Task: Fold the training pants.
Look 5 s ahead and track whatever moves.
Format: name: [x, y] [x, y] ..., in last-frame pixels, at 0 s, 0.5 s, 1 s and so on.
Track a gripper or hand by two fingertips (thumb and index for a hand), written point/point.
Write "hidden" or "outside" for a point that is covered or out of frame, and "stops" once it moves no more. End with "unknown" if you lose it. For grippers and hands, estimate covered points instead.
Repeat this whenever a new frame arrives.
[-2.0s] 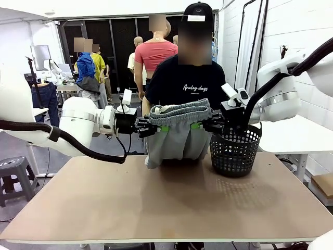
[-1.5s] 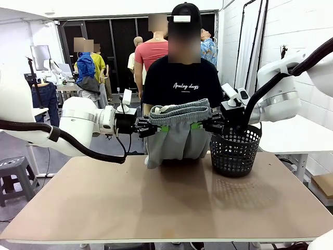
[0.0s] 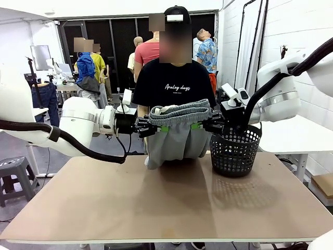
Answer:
gray training pants: [178, 134] [178, 134] [178, 134] [177, 134] [178, 137] [178, 136] [178, 139] [178, 140] [178, 139] [178, 142] [178, 142]
hand on the left: [156, 143]/[153, 152] [156, 142]/[154, 150] [157, 140]/[156, 148] [157, 136]/[158, 145] [158, 125]/[160, 133] [158, 105]/[163, 112] [160, 108]/[164, 114] [163, 99]/[164, 105] [168, 99]/[165, 106] [171, 114]/[172, 120] [170, 111]/[171, 118]
hand on the right: [200, 143]/[202, 151] [199, 141]/[201, 149] [199, 138]/[200, 147] [198, 134]/[199, 143] [196, 123]/[197, 131] [194, 105]/[193, 111] [190, 102]/[191, 109] [191, 99]/[193, 105] [199, 100]/[198, 106] [196, 113]/[194, 119] [197, 111]/[195, 118]

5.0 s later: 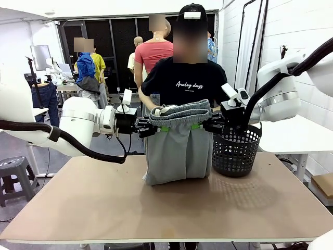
hand on the left: [170, 111]/[171, 118] [162, 96]/[166, 98] [157, 91]/[160, 95] [157, 94]/[158, 99] [159, 99]/[156, 104] [160, 103]/[155, 109] [159, 101]/[155, 108] [159, 104]/[155, 110] [166, 105]/[164, 113] [174, 105]/[173, 115] [181, 106]/[183, 117]
hand on the right: [197, 111]/[195, 118] [200, 97]/[195, 100] [199, 90]/[195, 96] [194, 95]/[193, 100] [186, 102]/[191, 107] [175, 105]/[185, 108] [181, 103]/[189, 106] [195, 106]/[193, 114] [190, 103]/[190, 113] [185, 99]/[187, 112] [180, 96]/[184, 111]

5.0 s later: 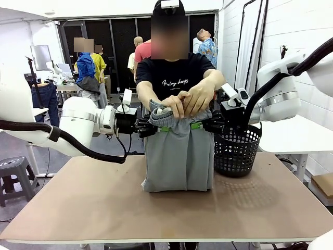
hand on the right: [180, 96]/[184, 111] [193, 93]/[196, 102] [220, 81]/[225, 73] outside outside outside outside outside outside outside outside
robot's left gripper: [169, 128]/[170, 127] [169, 128]/[170, 127] [169, 128]/[169, 127] [169, 128]/[169, 127] [169, 128]/[169, 127] [169, 128]/[169, 127] [168, 130]/[168, 126] [164, 132]/[166, 122] [162, 134]/[164, 121] [159, 136]/[161, 123] [155, 134]/[155, 122]
robot's right gripper: [190, 125]/[190, 126] [190, 125]/[190, 126] [190, 125]/[190, 126] [190, 125]/[190, 126] [190, 125]/[190, 126] [190, 125]/[190, 126] [189, 123]/[191, 128] [190, 120]/[196, 132] [191, 119]/[198, 132] [195, 120]/[200, 133] [200, 121]/[203, 133]

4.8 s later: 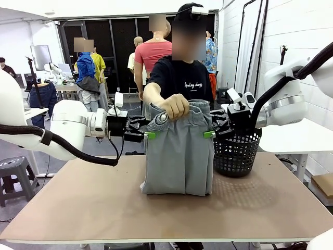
robot's left gripper: [156, 136]/[157, 123] [153, 134]/[151, 122] [154, 134]/[152, 122] [155, 135]/[155, 122] [158, 140]/[159, 128] [162, 139]/[163, 127] [164, 140]/[166, 128] [168, 139]/[169, 130] [169, 136]/[169, 133] stops
robot's right gripper: [198, 122]/[203, 134] [202, 119]/[202, 131] [199, 120]/[201, 132] [200, 125]/[204, 137] [196, 129]/[201, 141] [190, 125]/[195, 136] [185, 125]/[190, 136] [182, 126]/[187, 134] [183, 128]/[184, 131] stops

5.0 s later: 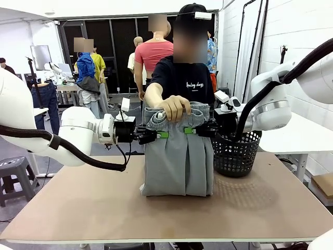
black perforated basket: [235, 149] [235, 149] [235, 149] [235, 149] [235, 149] [235, 149] [235, 149] [235, 149] [235, 149] [235, 145] [238, 133]
hand on the left: [184, 106]/[189, 114] [184, 104]/[191, 107] [186, 102]/[190, 101] [179, 112]/[181, 114] [166, 131]/[168, 139] outside outside [219, 128]/[224, 134] [220, 129]/[226, 136] [222, 128]/[228, 135] [226, 120]/[233, 126]
hand on the right: outside outside outside outside outside outside outside [234, 123]/[240, 129] [239, 123]/[245, 129] [240, 119]/[246, 125] [238, 110]/[245, 115]
robot's left gripper: [169, 134]/[169, 133] [169, 134]/[169, 133] [169, 134]/[169, 133] [169, 134]/[169, 133] [169, 134]/[169, 133] [169, 134]/[169, 133] [169, 134]/[169, 133] [169, 134]/[169, 133] [169, 134]/[169, 133] [169, 134]/[169, 133] [164, 128]/[164, 127]
robot's right gripper: [183, 129]/[184, 130] [183, 129]/[184, 130] [183, 129]/[184, 130] [183, 129]/[184, 130] [183, 129]/[184, 130] [183, 129]/[184, 130] [183, 129]/[184, 130] [183, 129]/[184, 130] [183, 129]/[184, 130] [183, 129]/[184, 130] [179, 122]/[180, 123]

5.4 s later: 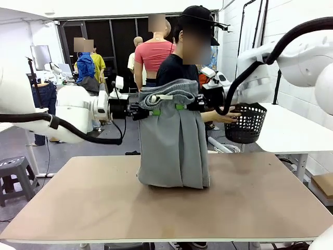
gray training pants: [172, 136] [165, 122] [165, 123] [166, 132] [167, 146] [168, 154] [168, 159] [168, 167] [167, 174] [167, 173] [166, 171]
black perforated basket: [245, 121] [251, 113] [260, 115] [265, 115] stops
hand on the left: [233, 108]/[241, 115] [252, 101]/[258, 106] [265, 104]/[270, 109] [250, 117]/[253, 123] [217, 138]/[216, 146] [202, 149]/[198, 158] [201, 151]/[198, 161] [203, 152]/[199, 162] [206, 152]/[203, 162] [215, 149]/[213, 157] [224, 145]/[224, 152]
hand on the right: [237, 101]/[243, 105] [239, 96]/[243, 101] [248, 99]/[253, 102] outside outside outside outside outside outside outside outside
robot's left gripper: [160, 111]/[160, 110] [155, 87]/[155, 86] [155, 89]/[154, 88] [158, 107]/[158, 106] [158, 132]/[159, 132] [158, 145]/[158, 144] [158, 147]/[158, 147] [157, 165]/[158, 165] stops
robot's right gripper: [175, 105]/[175, 106] [169, 84]/[170, 85] [168, 87]/[169, 88] [171, 109]/[172, 110] [176, 128]/[177, 128] [176, 141]/[177, 141] [176, 143]/[177, 143] [177, 162]/[178, 161] [174, 162]/[174, 161] [171, 159]/[171, 159] [171, 160]/[171, 159]

